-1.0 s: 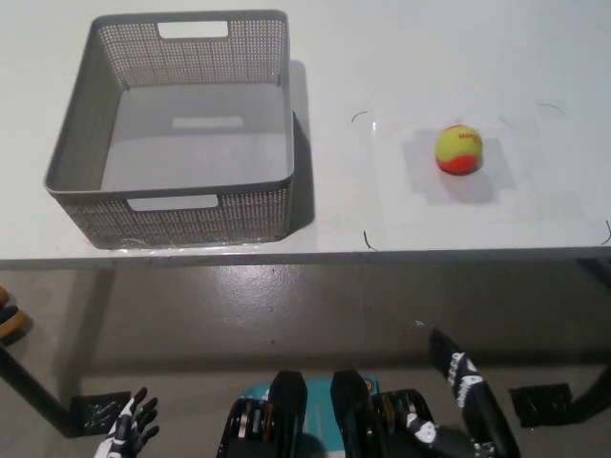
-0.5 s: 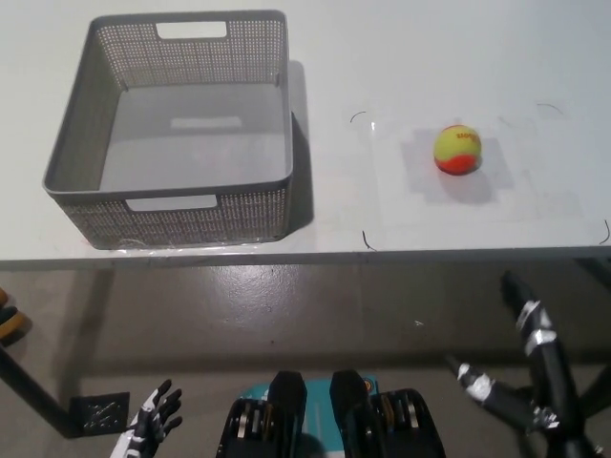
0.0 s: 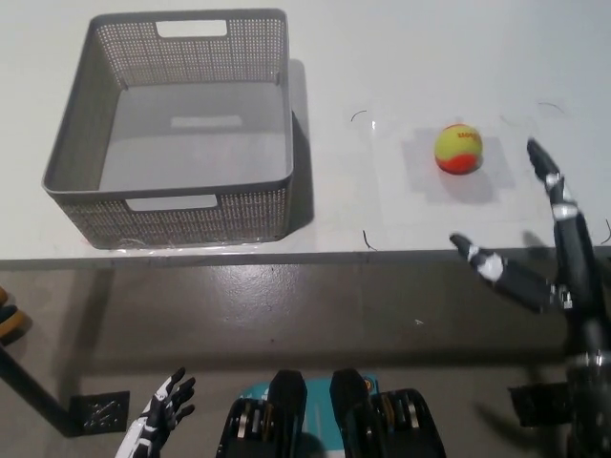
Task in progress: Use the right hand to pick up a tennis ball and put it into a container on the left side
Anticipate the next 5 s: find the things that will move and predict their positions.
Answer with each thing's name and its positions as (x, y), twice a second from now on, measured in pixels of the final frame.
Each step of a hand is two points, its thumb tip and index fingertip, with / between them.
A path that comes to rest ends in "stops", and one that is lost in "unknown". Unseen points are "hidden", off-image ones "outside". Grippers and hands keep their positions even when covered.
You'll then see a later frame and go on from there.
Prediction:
yellow and orange tennis ball: (459, 149) (459, 149) (459, 149) (459, 149) (459, 149) (459, 149) (459, 149) (460, 144) (458, 127) (416, 73) (309, 12)
left robot hand: (156, 399)/(183, 368) (154, 406)/(183, 376) (148, 423)/(176, 392) (143, 434)/(172, 403) (141, 442)/(170, 412) (140, 444)/(169, 413) (140, 440)/(169, 409) stops
right robot hand: (453, 238)/(531, 141) (410, 142)/(466, 52) (413, 120)/(458, 45) (420, 116)/(459, 50) (427, 133)/(466, 72) (435, 160)/(472, 103) (436, 169)/(472, 115) (441, 167)/(469, 118) (444, 148)/(464, 104) (400, 94)/(426, 54) (293, 36)/(323, 0)

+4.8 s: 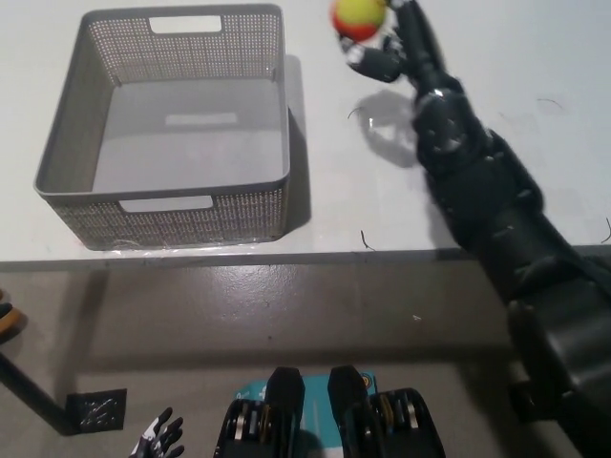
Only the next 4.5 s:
yellow and orange tennis ball: (359, 13) (235, 10) (200, 46) (245, 114) (262, 85) (261, 81) (256, 82) (258, 83) stops
left robot hand: (142, 439)/(171, 408) (145, 436)/(174, 406) (151, 432)/(179, 402) (156, 432)/(184, 402) (158, 431)/(188, 401) (157, 426)/(186, 395) (143, 397)/(173, 366) (130, 373)/(160, 341) (127, 366)/(158, 335) (127, 364)/(158, 333)
right robot hand: (342, 37)/(374, 0) (221, 33)/(246, 0) (187, 75)/(196, 7) (180, 111)/(201, 37) (197, 77)/(235, 0) (299, 133)/(339, 28) (382, 259)/(432, 160) (405, 354)/(458, 273) (409, 379)/(460, 304) (420, 388)/(471, 317)

